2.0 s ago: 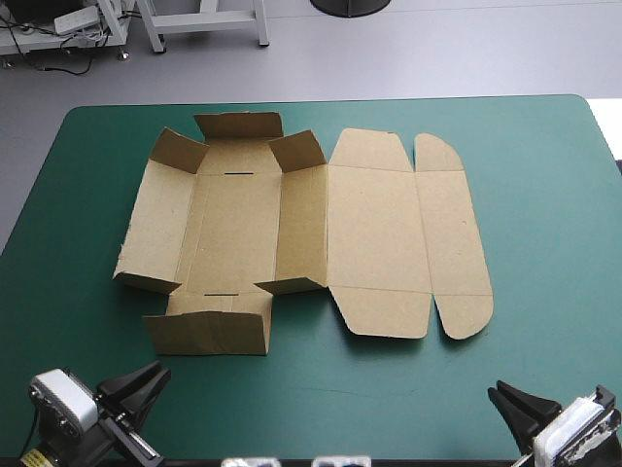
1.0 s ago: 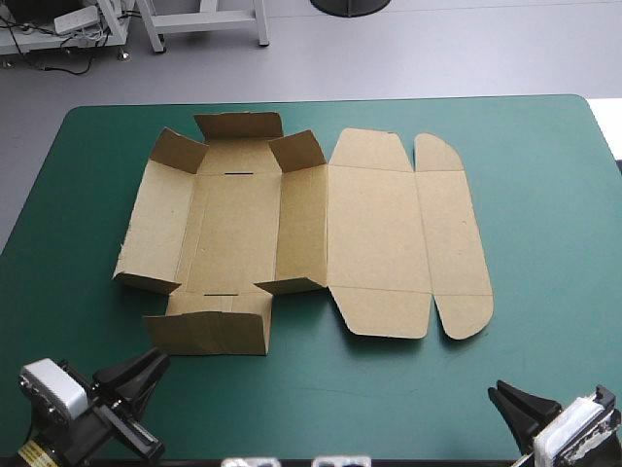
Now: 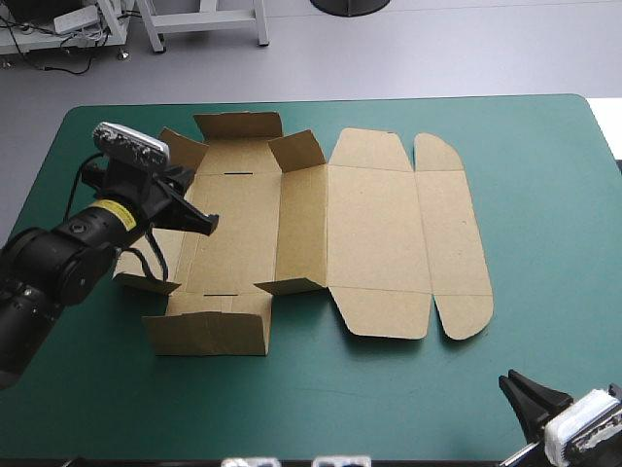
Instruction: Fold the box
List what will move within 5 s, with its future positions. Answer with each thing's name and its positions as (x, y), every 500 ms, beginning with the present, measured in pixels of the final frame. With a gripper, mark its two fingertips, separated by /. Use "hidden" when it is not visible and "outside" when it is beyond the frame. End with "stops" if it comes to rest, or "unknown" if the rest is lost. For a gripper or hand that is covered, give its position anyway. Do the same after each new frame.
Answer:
brown cardboard box: (303, 233) (303, 233) (303, 233) (303, 233) (303, 233) (303, 233) (304, 233) (306, 233) (299, 233) (294, 235) (329, 283)
left gripper: (181, 168)/(192, 173) (75, 165)/(87, 164) (91, 198)/(96, 201) (109, 231)/(107, 239) (123, 238)/(118, 247) (138, 244)/(129, 255) (156, 245)/(146, 257) (167, 259)/(161, 263) (160, 253)/(157, 257) (156, 234)/(152, 237) (191, 227)/(187, 225)
right gripper: (501, 377)/(510, 371) (507, 375)/(518, 368) (509, 375)/(519, 368) (510, 375)/(520, 369) stops

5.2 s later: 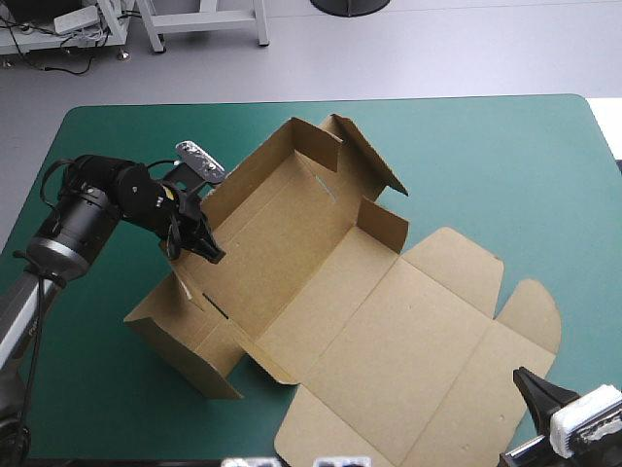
brown cardboard box: (345, 306) (357, 310) (369, 314) (378, 319) (387, 324) stops
left gripper: (208, 224)/(204, 219) (248, 210)/(246, 205) (286, 200)/(285, 193) (314, 202)/(313, 195) (341, 204)/(341, 197) (356, 207)/(356, 200) stops
right gripper: (514, 372)/(522, 368) (519, 365)/(527, 361) (527, 351)/(535, 347) (546, 296)/(552, 291) (565, 241)/(570, 236) (581, 196)/(584, 190) (570, 180)/(571, 173) (532, 190)/(533, 183) (518, 210)/(519, 204) (506, 241)/(507, 233) (499, 258)/(500, 250)

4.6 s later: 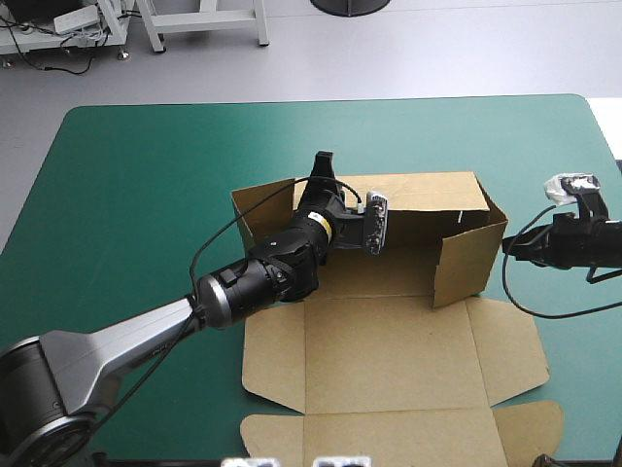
brown cardboard box: (389, 323) (389, 323) (388, 323) (388, 322) (392, 319) (391, 318) (396, 320) (402, 321) (405, 322) (405, 322) (400, 324)
left gripper: (358, 206)/(358, 199) (358, 206)/(358, 199) (358, 206)/(358, 199) (358, 206)/(358, 199) (356, 204)/(356, 198) (354, 228)/(354, 195) (321, 240)/(325, 208) (286, 250)/(295, 221) (221, 220)/(232, 202) (121, 174)/(128, 164) (130, 189)/(132, 183)
right gripper: (502, 248)/(503, 240) (498, 260)/(499, 253) (472, 261)/(472, 254) (461, 250)/(461, 242) (462, 230)/(475, 248) (463, 227)/(474, 244) (465, 226)/(474, 241) (466, 225)/(474, 238) stops

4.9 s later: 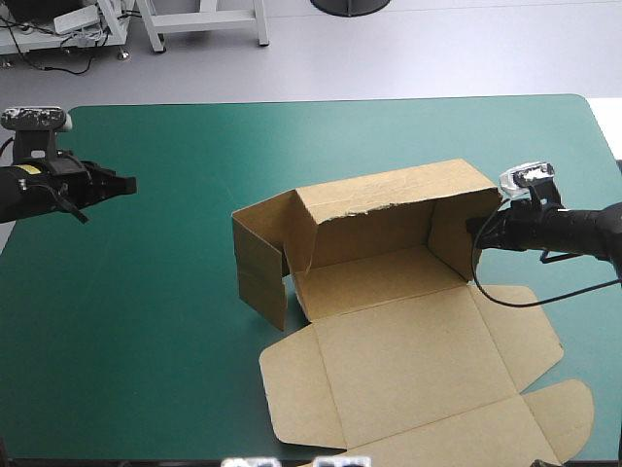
brown cardboard box: (400, 324) (394, 322) (387, 320) (377, 312) (370, 303) (358, 292) (356, 286) (359, 284) (360, 284) (360, 284) (367, 290)
left gripper: (129, 188)/(131, 182) (139, 200)/(140, 193) (149, 212)/(150, 204) stops
right gripper: (466, 227)/(473, 235) (449, 221)/(457, 227) (431, 215)/(441, 218) (415, 201)/(424, 202) (402, 191)/(412, 191) (406, 194)/(415, 193) (408, 194)/(424, 192) (419, 160)/(441, 157) (435, 136)/(457, 134) (427, 160)/(448, 156) (415, 186)/(431, 182)

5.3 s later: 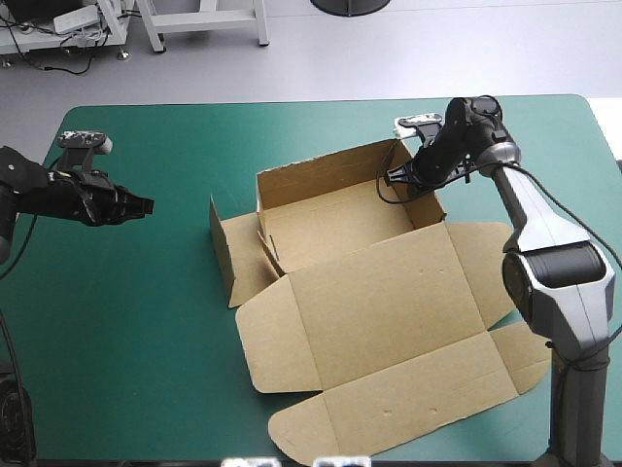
brown cardboard box: (374, 296) (381, 249) (391, 210) (395, 192) (386, 189) (385, 194) (382, 202) (376, 201) (362, 197) (343, 216) (340, 225)
left gripper: (152, 210)/(153, 202) (155, 203)/(156, 195) (169, 187)/(169, 179) (190, 156)/(189, 149) (209, 141)/(207, 133) (229, 144)/(227, 135) (232, 141)/(230, 131) (233, 139)/(231, 129) (233, 137)/(231, 128) (232, 148)/(231, 138) (235, 149)/(235, 139)
right gripper: (411, 195)/(423, 192) (433, 143)/(444, 141) (463, 102)/(472, 99) (484, 87)/(493, 84) (481, 87)/(491, 84) (474, 90)/(484, 88) (461, 98)/(470, 96) (449, 101)/(458, 99) (436, 99)/(446, 97) (408, 111)/(418, 109) (404, 118)/(414, 117)

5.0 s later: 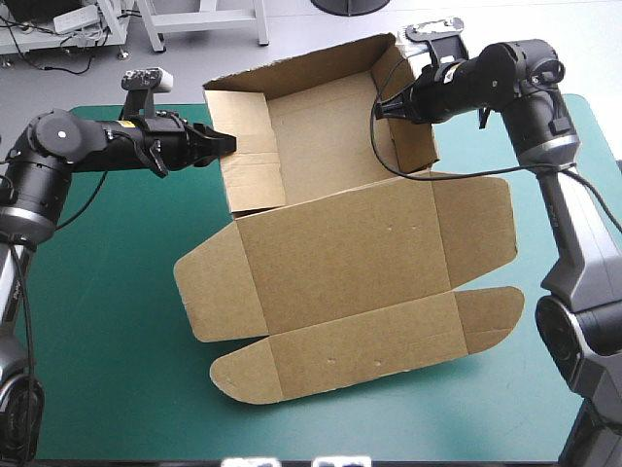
brown cardboard box: (340, 226) (341, 236) (327, 251) (312, 277) (313, 295) stops
left gripper: (235, 149)/(235, 139) (239, 161)/(229, 160) (232, 171)/(218, 173) (231, 184)/(219, 187) (239, 198)/(229, 200) (244, 203)/(230, 204) (251, 204)/(227, 202) (243, 188)/(214, 184) (207, 136)/(184, 133) (161, 110)/(146, 108) (52, 245)/(61, 246)
right gripper: (404, 119)/(414, 117) (400, 126)/(409, 124) (387, 141)/(397, 139) (378, 174)/(388, 172) (378, 198)/(388, 197) (376, 204)/(391, 202) (373, 205)/(396, 202) (374, 194)/(402, 189) (383, 156)/(410, 152) (391, 127)/(417, 124) (393, 153)/(419, 151)

